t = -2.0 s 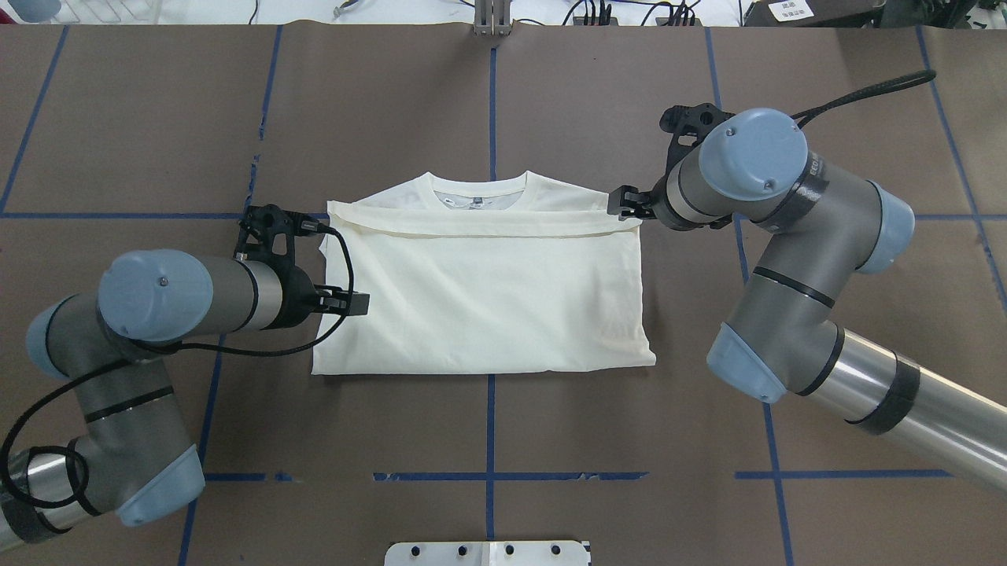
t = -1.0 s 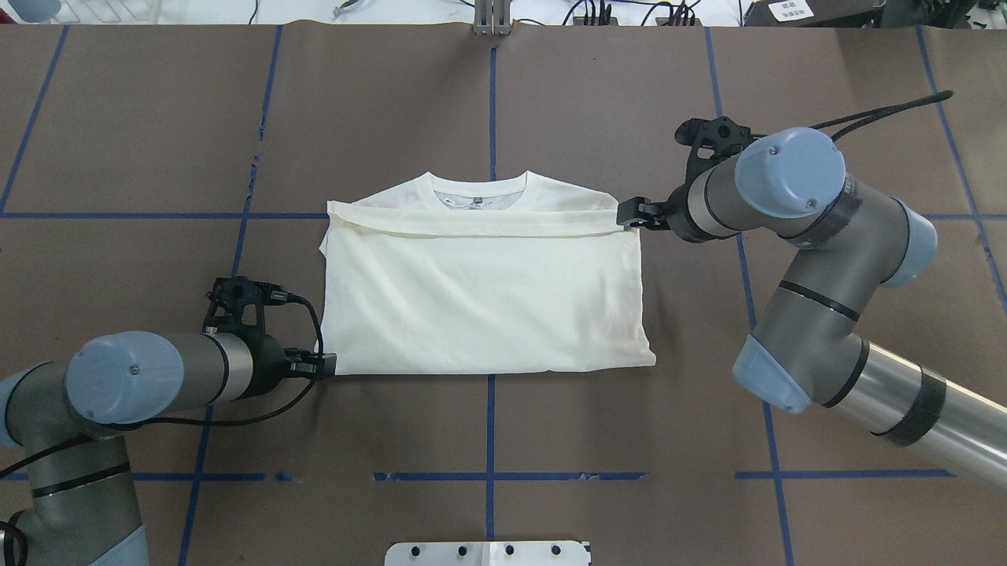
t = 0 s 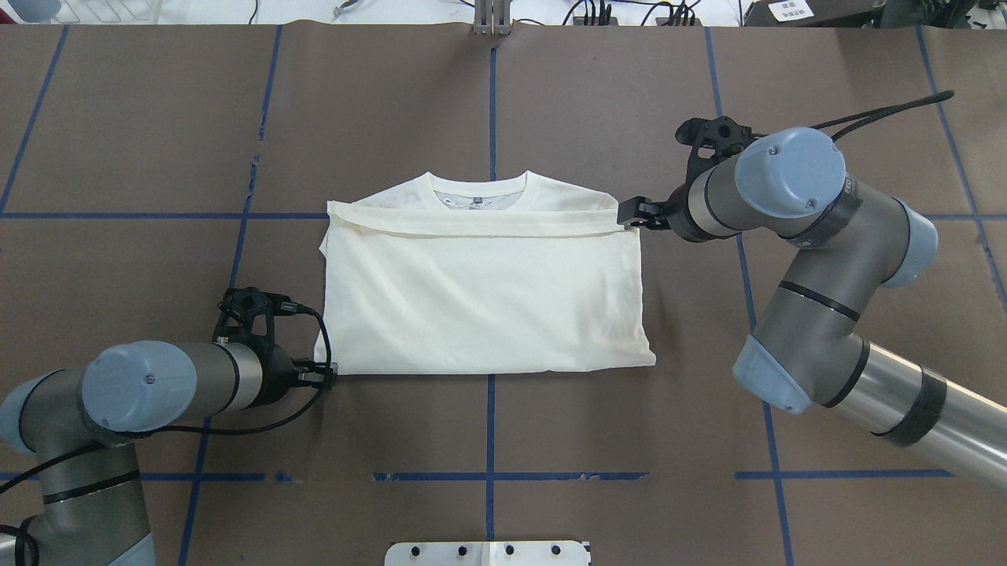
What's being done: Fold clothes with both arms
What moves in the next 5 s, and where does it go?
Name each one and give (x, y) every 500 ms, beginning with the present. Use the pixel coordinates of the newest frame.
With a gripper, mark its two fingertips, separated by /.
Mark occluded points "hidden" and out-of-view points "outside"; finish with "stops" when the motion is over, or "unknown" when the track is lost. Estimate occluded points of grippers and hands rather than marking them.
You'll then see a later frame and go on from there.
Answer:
cream T-shirt: (486, 281) (486, 281) (473, 272) (450, 256) (428, 239) (430, 215) stops
robot's left gripper: (308, 364)/(335, 369) (320, 371)/(341, 375) (328, 372)/(329, 372) (287, 297)/(288, 297) (282, 154)/(283, 154) (351, 90)/(352, 91) (338, 89)/(357, 94) (305, 99)/(353, 117) (300, 104)/(347, 122) stops
robot's right gripper: (629, 224)/(686, 232) (630, 224)/(687, 232) (631, 224)/(688, 232) (632, 224)/(689, 233) (631, 223)/(688, 232) (626, 222)/(684, 231) (594, 226)/(651, 239) (512, 227)/(559, 250) (516, 261)/(546, 276) (520, 274)/(548, 287) (519, 280)/(545, 292)

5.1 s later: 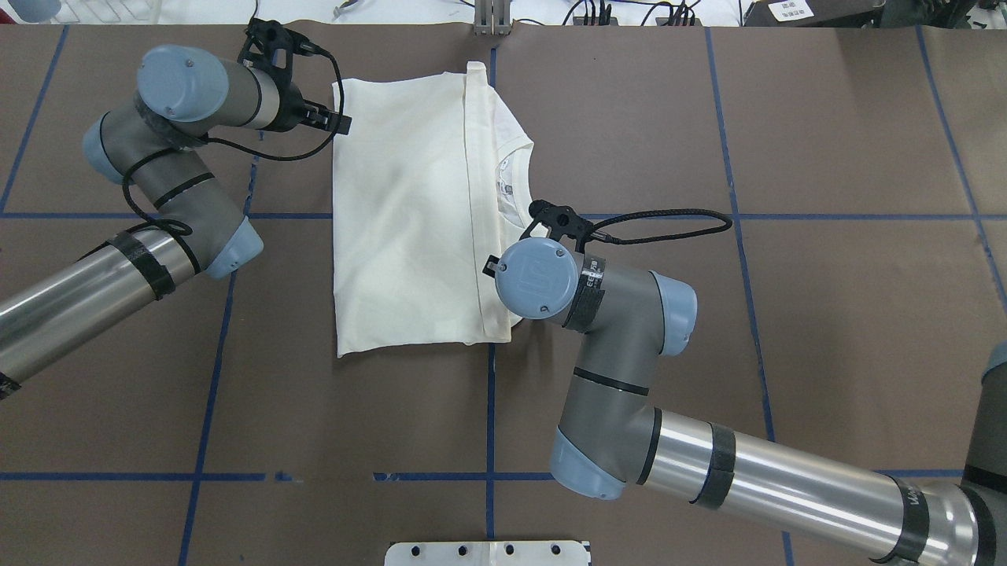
cream T-shirt: (430, 211) (438, 218) (458, 235) (477, 251) (504, 278) (519, 296) stops
robot's right gripper: (519, 282)/(544, 293) (517, 287)/(540, 297) (529, 291)/(529, 291) (563, 301)/(563, 301) (619, 379)/(620, 379) (614, 397)/(648, 406) (576, 424)/(640, 422) (562, 447)/(622, 437) (578, 438)/(601, 431) (584, 436)/(595, 433) (587, 436)/(587, 436)

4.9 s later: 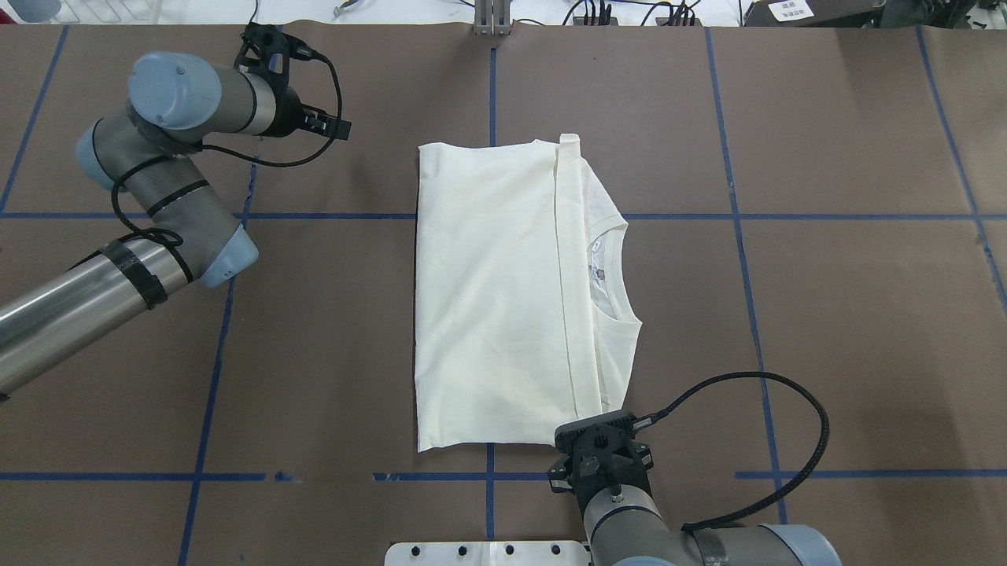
robot's left gripper: (299, 109)/(346, 128) (299, 109)/(346, 128) (300, 110)/(347, 128) (300, 111)/(347, 130) (306, 115)/(353, 133) (352, 169)/(400, 172) (368, 306)/(420, 297) (397, 409)/(430, 398) (410, 442)/(445, 432) (413, 445)/(445, 436) (418, 445)/(446, 438)
robot's right gripper: (588, 437)/(588, 437) (603, 429)/(603, 429) (635, 431)/(636, 431) (618, 440)/(651, 438) (584, 405)/(649, 406) (589, 381)/(651, 391) (613, 368)/(671, 389) (631, 361)/(686, 384) stops

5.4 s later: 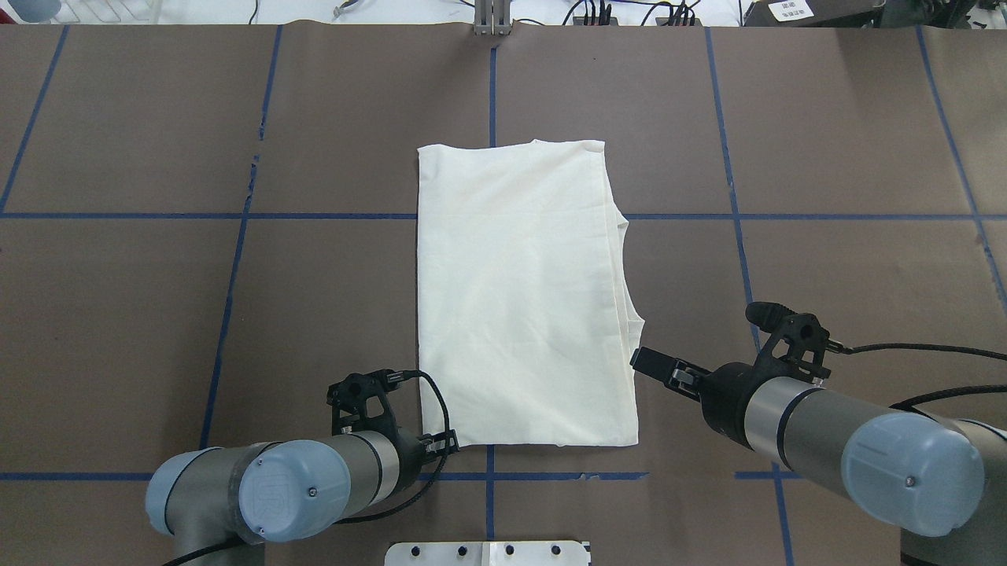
robot's left gripper: (423, 448)/(449, 441) (438, 444)/(440, 444) (442, 443)/(443, 442) (447, 442)/(448, 442) stops
robot's right gripper: (636, 357)/(689, 381) (636, 356)/(690, 380) (627, 359)/(679, 390) (593, 373)/(644, 407) (591, 383)/(643, 414) (593, 393)/(645, 423) (590, 391)/(642, 421) (587, 388)/(634, 416) (594, 392)/(618, 407) (603, 399)/(606, 400) (598, 388)/(601, 390)

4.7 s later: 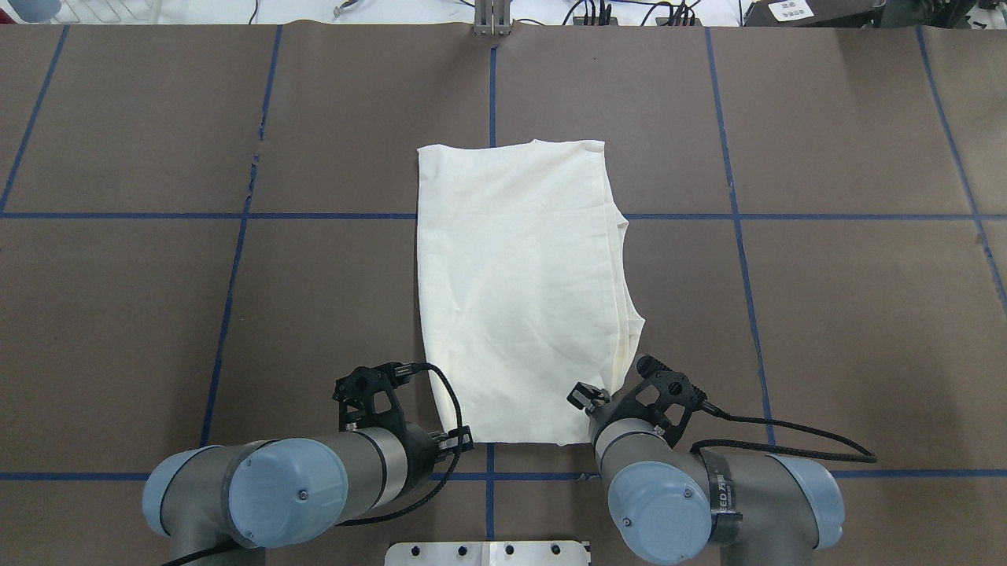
cream T-shirt: (524, 297) (516, 315) (507, 366) (506, 340) (505, 325) (507, 320) stops
robot's left gripper: (455, 440)/(456, 440) (446, 443)/(447, 443) (407, 466)/(409, 466) (409, 373)/(410, 372) (416, 303)/(417, 303) (419, 292)/(421, 292) (417, 285)/(418, 285) (416, 285)/(417, 285) (388, 253)/(430, 255) (356, 217)/(415, 227) (354, 217)/(414, 228)
robot's right gripper: (602, 396)/(604, 398) (600, 390)/(602, 392) (618, 423)/(621, 425) (617, 391)/(620, 393) (599, 329)/(602, 331) (589, 299)/(591, 301) (578, 289)/(580, 290) (578, 284)/(584, 288) (558, 257)/(606, 279) (527, 290)/(585, 310) (528, 322)/(586, 331)

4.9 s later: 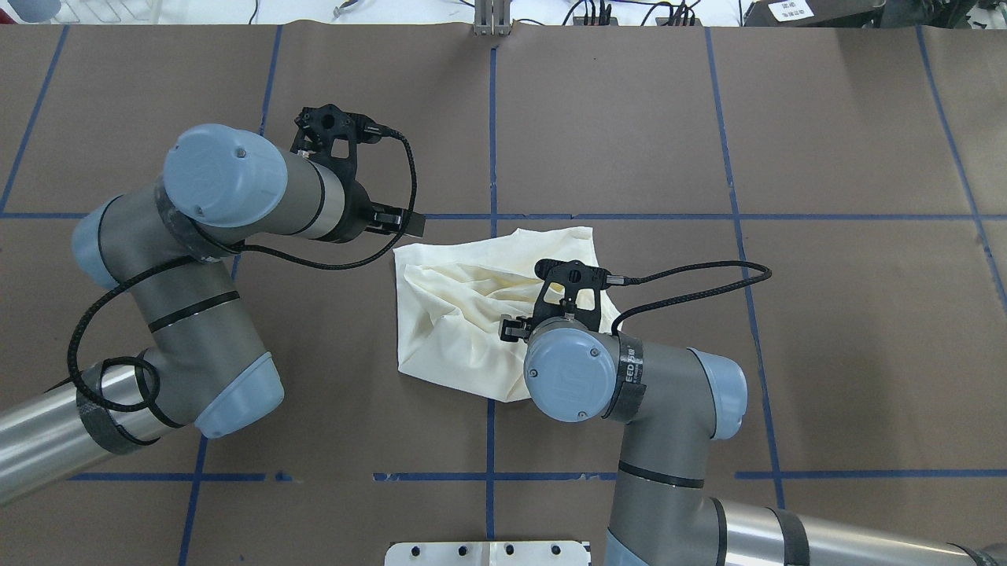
cream T-shirt: (508, 314) (508, 313) (528, 288) (546, 264) stops
robot's left gripper: (354, 217)/(414, 227) (354, 217)/(413, 228) (356, 221)/(415, 231) (363, 228)/(422, 237) (368, 235)/(426, 242) (368, 236)/(427, 243) (376, 247)/(434, 254) (434, 299)/(485, 314) (457, 299)/(501, 319) (468, 290)/(512, 310) (476, 287)/(521, 306)
robot's right gripper: (525, 323)/(584, 333) (557, 289)/(613, 295) (589, 196)/(643, 205) (594, 158)/(649, 168) (580, 200)/(635, 206) (598, 190)/(651, 196) (632, 118)/(687, 126) (637, 102)/(693, 112) (641, 104)/(697, 113) stops

